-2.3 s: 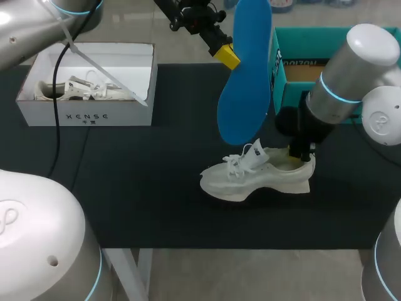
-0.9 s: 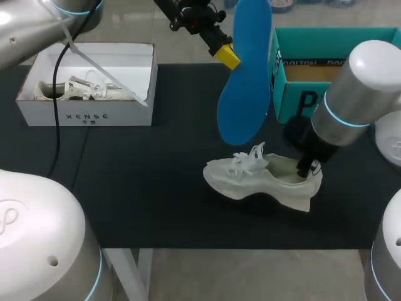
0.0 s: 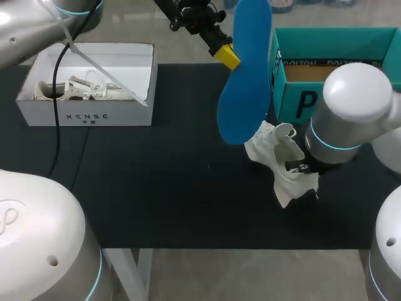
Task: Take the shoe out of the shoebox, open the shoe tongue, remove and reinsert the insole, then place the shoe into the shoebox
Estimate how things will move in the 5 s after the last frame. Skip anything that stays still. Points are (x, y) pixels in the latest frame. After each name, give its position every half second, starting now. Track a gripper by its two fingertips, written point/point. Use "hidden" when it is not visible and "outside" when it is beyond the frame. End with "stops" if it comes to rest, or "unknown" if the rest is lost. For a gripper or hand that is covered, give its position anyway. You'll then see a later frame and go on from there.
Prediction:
white sneaker: (279, 161) (277, 171) (275, 179) (274, 183) stops
robot's right gripper: (311, 176)/(313, 176) (303, 194)/(305, 194) (302, 202)/(304, 202) (299, 207)/(301, 207) (293, 206)/(307, 207) (285, 188)/(320, 191) (295, 186)/(331, 189) (296, 157)/(330, 160) (315, 130)/(345, 141) (315, 127)/(339, 142) (300, 127)/(315, 149)

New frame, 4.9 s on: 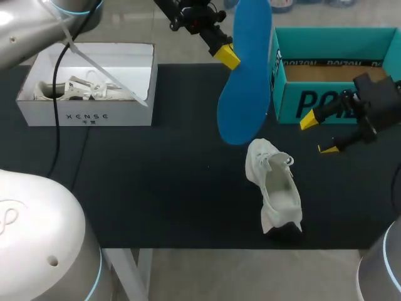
blue and black insole: (246, 71) (246, 71) (246, 71) (246, 71) (246, 71) (246, 71) (246, 72) (247, 73) (240, 112) (235, 140) (234, 147)
robot's left gripper: (236, 65)/(236, 65) (236, 65)/(236, 65) (236, 64)/(236, 65) (236, 64)/(236, 65) (236, 64)/(236, 65) (236, 64)/(236, 65) (236, 64)/(236, 65) (236, 64)/(236, 65) (226, 108)/(225, 109) (224, 142)/(223, 143) (222, 146)/(222, 146)
robot's right gripper: (302, 128)/(319, 148) (297, 127)/(305, 151) (279, 130)/(284, 154) (260, 119)/(266, 144) (264, 112)/(268, 137) stops

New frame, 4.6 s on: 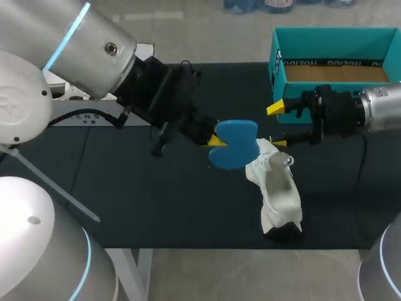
blue and black insole: (234, 145) (233, 147) (234, 157) (235, 172) (236, 188) (238, 188) (240, 179) (246, 178) (246, 167) (253, 159) (261, 152)
robot's left gripper: (224, 144)/(223, 144) (222, 146)/(222, 147) (221, 148)/(221, 148) (232, 163)/(231, 163) (232, 192)/(232, 193) (221, 182)/(221, 183) (228, 178)/(228, 179) (235, 176)/(235, 177) (233, 162)/(233, 163) (243, 166)/(242, 167) (254, 153)/(254, 153)

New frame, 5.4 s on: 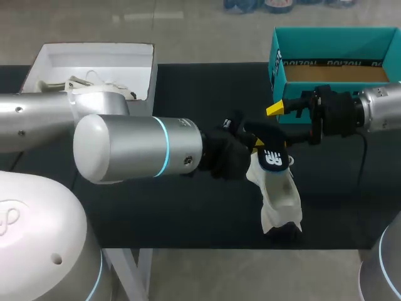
blue and black insole: (268, 146) (266, 137) stops
robot's left gripper: (260, 144)/(260, 145) (260, 142)/(260, 143) (260, 143)/(259, 144) (247, 140)/(239, 166) (221, 137)/(214, 174) (218, 138)/(211, 175) (218, 137)/(211, 175) (210, 139)/(207, 178) (196, 130)/(198, 171) (199, 128)/(202, 169) (198, 130)/(202, 170)
robot's right gripper: (267, 113)/(270, 139) (268, 123)/(269, 130) stops

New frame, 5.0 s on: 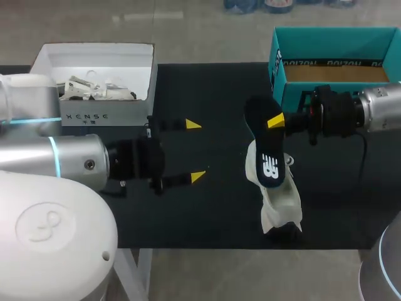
robot's left gripper: (198, 130)/(202, 170) (199, 123)/(204, 163) (196, 111)/(209, 149) (190, 97)/(209, 130) (185, 90)/(204, 122) (185, 90)/(204, 122) (188, 90)/(209, 109) (183, 94)/(199, 94) (177, 99)/(190, 99) stops

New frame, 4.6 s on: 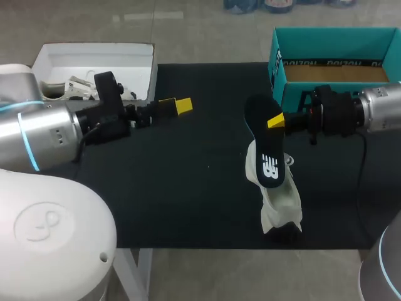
robot's left gripper: (176, 102)/(189, 102) (176, 101)/(189, 101) (200, 85)/(216, 68) (202, 75)/(216, 49) (201, 72)/(214, 40) (204, 72)/(217, 39) (215, 53)/(234, 25) (225, 39)/(250, 16) (215, 62)/(243, 50) (215, 57)/(245, 54) (215, 41)/(238, 58)

